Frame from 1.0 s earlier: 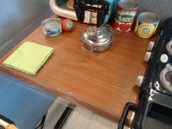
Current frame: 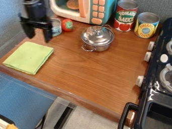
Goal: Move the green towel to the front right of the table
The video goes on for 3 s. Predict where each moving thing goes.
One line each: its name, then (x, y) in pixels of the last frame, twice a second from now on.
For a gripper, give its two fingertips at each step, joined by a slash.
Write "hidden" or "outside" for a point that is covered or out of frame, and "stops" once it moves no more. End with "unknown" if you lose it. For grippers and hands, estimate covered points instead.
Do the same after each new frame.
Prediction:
green towel: (29, 57) (29, 57) (29, 57) (30, 58) (53, 71) (81, 81) (95, 81)
black robot gripper: (31, 38)/(48, 42) (14, 47)/(28, 52) (11, 57)/(26, 62) (12, 62)/(28, 67) (35, 75)/(53, 82) (65, 87)/(85, 97) (79, 88)/(101, 95)

